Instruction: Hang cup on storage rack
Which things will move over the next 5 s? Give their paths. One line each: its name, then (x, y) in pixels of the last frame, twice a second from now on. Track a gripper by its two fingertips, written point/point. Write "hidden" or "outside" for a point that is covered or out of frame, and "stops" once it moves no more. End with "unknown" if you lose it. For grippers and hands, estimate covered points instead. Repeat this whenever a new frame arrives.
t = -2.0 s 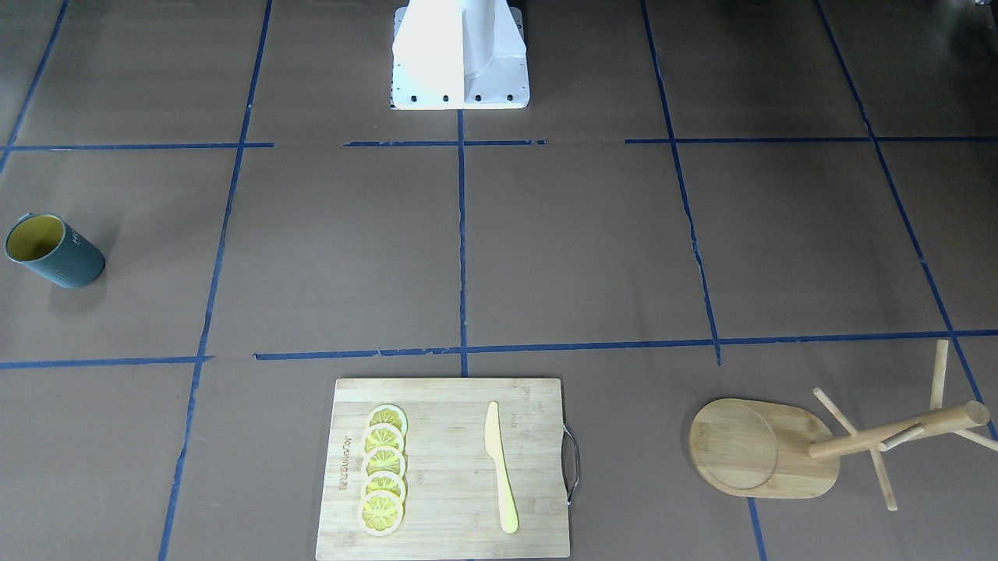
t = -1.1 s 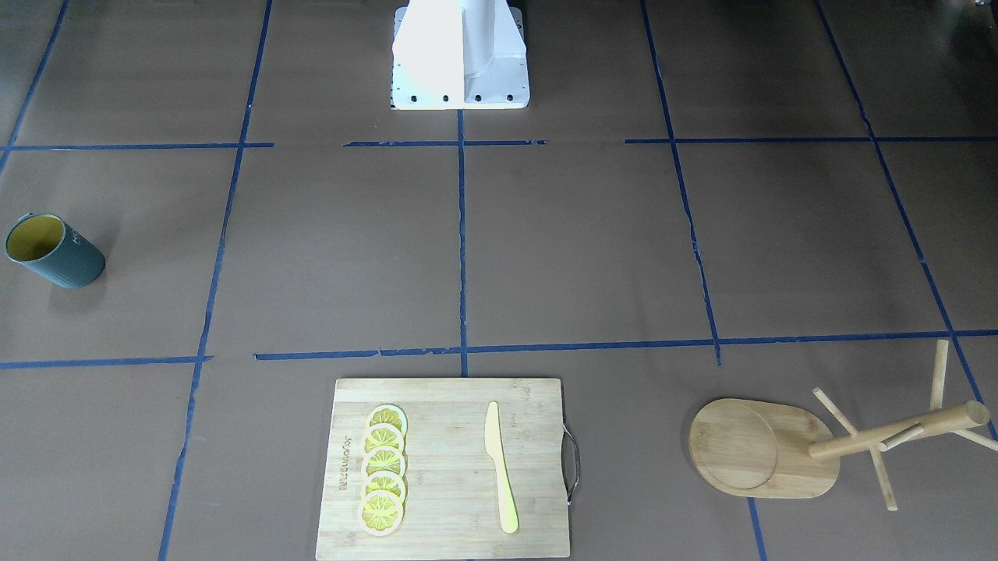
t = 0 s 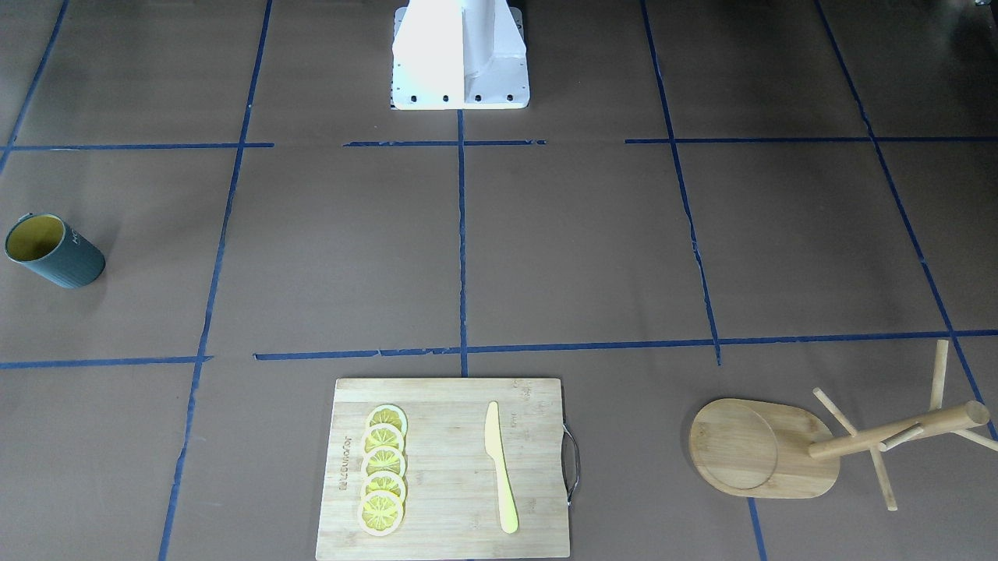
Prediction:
blue mug with yellow interior: (56, 251) (56, 251) (56, 251) (56, 251) (57, 251) (58, 251) (79, 251) (114, 251) (168, 252) (279, 256) (391, 259)
robot's right gripper: outside outside (7, 240)/outside (33, 247)/outside (45, 248)/outside (34, 252)/(15, 254) (13, 247)/(10, 247) (46, 241)/(44, 240) (231, 240)/(229, 239) (371, 228)/(370, 226) (434, 234)/(433, 232)

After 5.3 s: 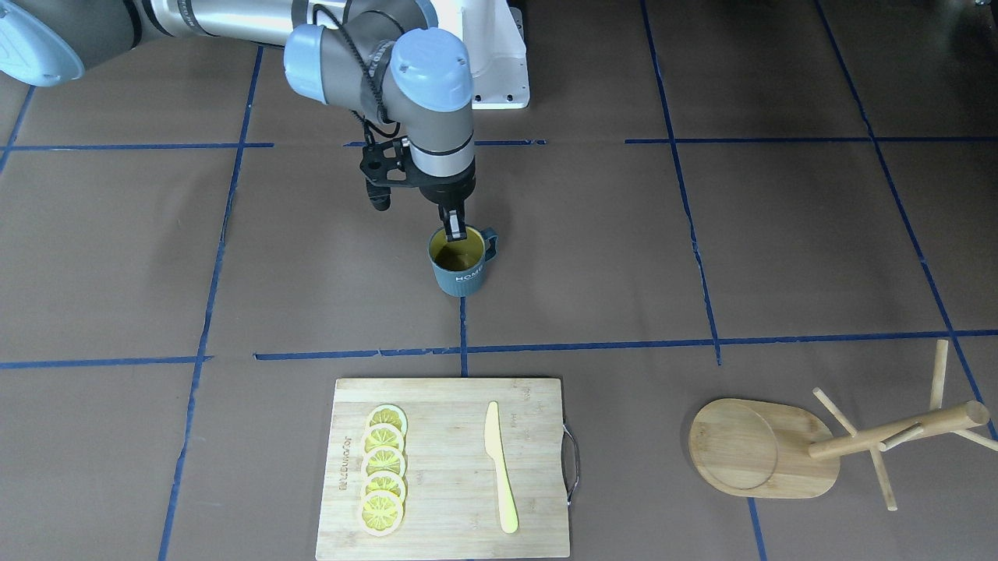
robot's left gripper: outside outside outside outside (949, 189)/(893, 172) (794, 195)/(737, 168) (671, 226)/(619, 186) (565, 251)/(526, 207) (521, 236)/(486, 193) (510, 239)/(477, 201) (502, 250)/(471, 216)
robot's right gripper: (454, 230)/(454, 228) (460, 223)/(459, 220) (462, 231)/(455, 198) (437, 237)/(422, 191) (339, 268)/(315, 218) (224, 298)/(181, 254) (156, 306)/(90, 280) (118, 297)/(39, 292) (93, 288)/(12, 295) stops

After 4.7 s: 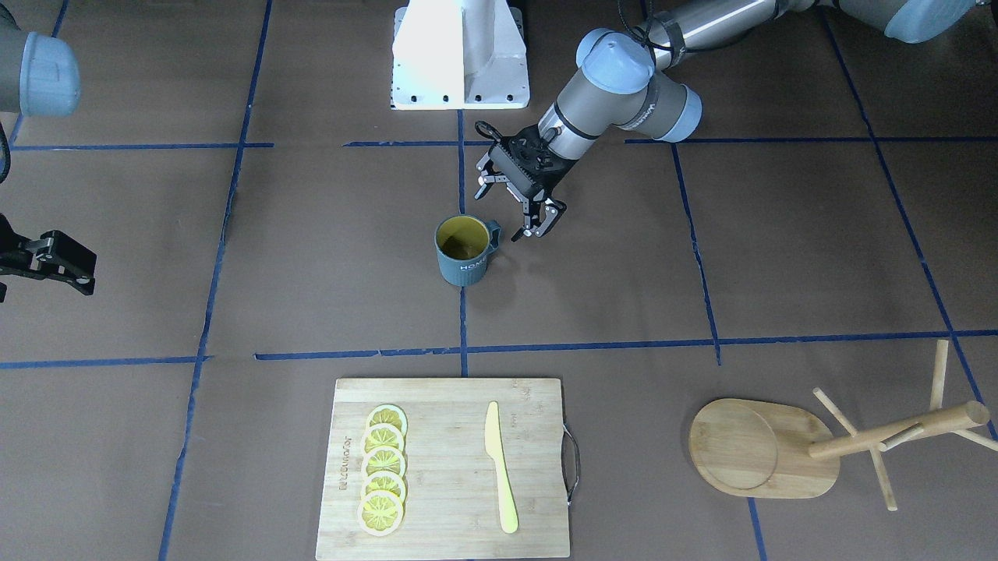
blue mug with yellow interior: (465, 251) (463, 250) (462, 248) (460, 245) (509, 266) (570, 297) (656, 367) (743, 438) (801, 492) (819, 499) (822, 494)
robot's left gripper: (504, 243)/(472, 208) (501, 251)/(472, 220) (487, 242)/(479, 234) (485, 240)/(475, 231) (520, 260)/(508, 252) (565, 264)/(555, 258) (651, 323)/(643, 319) (702, 401)/(699, 401) (740, 451)/(743, 454) (762, 465)/(773, 471) (780, 467)/(796, 473)
robot's right gripper: (90, 287)/(9, 294) (90, 288)/(10, 295) (91, 287)/(10, 294) (79, 288)/outside (12, 284)/outside outside outside outside outside stops

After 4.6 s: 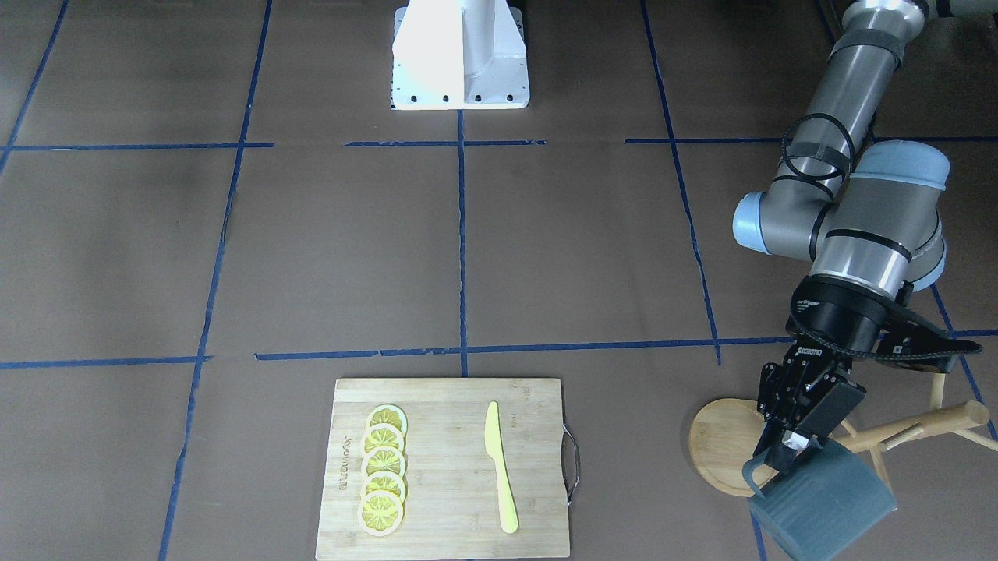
blue mug with yellow interior: (822, 500) (822, 492) (822, 484) (824, 476) (841, 471) (858, 465) (867, 455) (868, 451) stops
robot's left gripper: (766, 467)/(777, 472) (778, 465)/(794, 470) (761, 448)/(778, 452) (776, 442)/(794, 446) (797, 441)/(817, 446) (820, 431)/(841, 435) (838, 419)/(860, 423) stops

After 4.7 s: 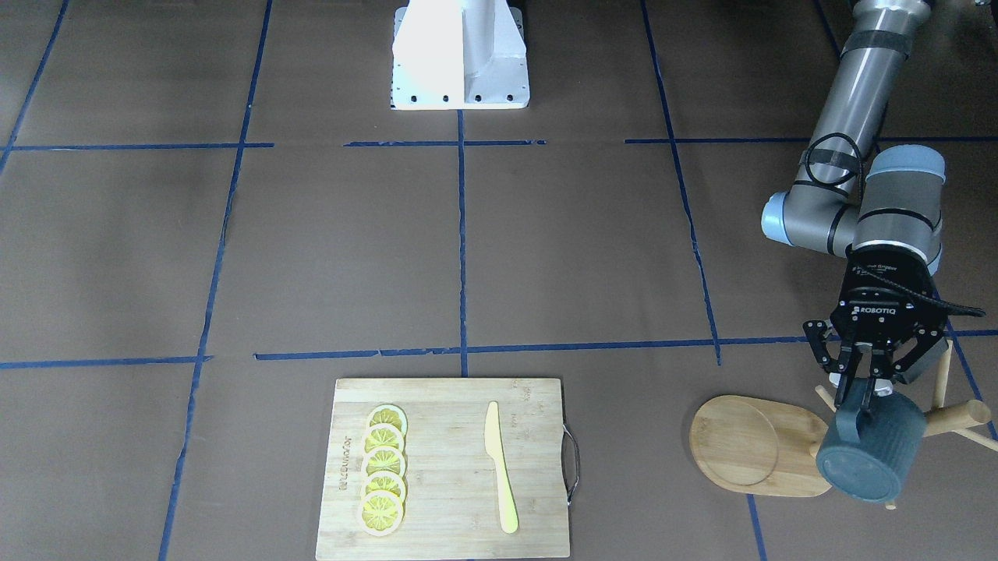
robot's left gripper: (841, 413)/(862, 416) (833, 409)/(872, 416) (816, 396)/(910, 410) (826, 394)/(922, 410) (862, 375)/(962, 390) (903, 341)/outside (977, 342)/outside outside outside outside outside

